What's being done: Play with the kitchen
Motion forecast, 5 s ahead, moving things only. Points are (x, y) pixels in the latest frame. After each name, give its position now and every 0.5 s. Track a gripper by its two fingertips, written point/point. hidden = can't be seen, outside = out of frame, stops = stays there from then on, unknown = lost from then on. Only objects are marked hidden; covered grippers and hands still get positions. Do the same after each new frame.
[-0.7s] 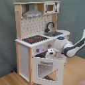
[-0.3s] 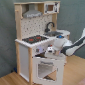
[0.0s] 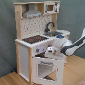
gripper: (49, 61)/(56, 62) (49, 59)/(56, 61) (49, 56)/(56, 58) (50, 54)/(57, 55) (51, 51)/(58, 53) (52, 49)/(60, 50) (53, 47)/(61, 48) (54, 44)/(62, 45) (55, 42)/(63, 43) (55, 40)/(62, 41) (54, 40)/(61, 41)

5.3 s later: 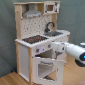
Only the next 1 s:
gripper: (53, 42)/(60, 42) (51, 47)/(57, 46) (50, 50)/(56, 49)

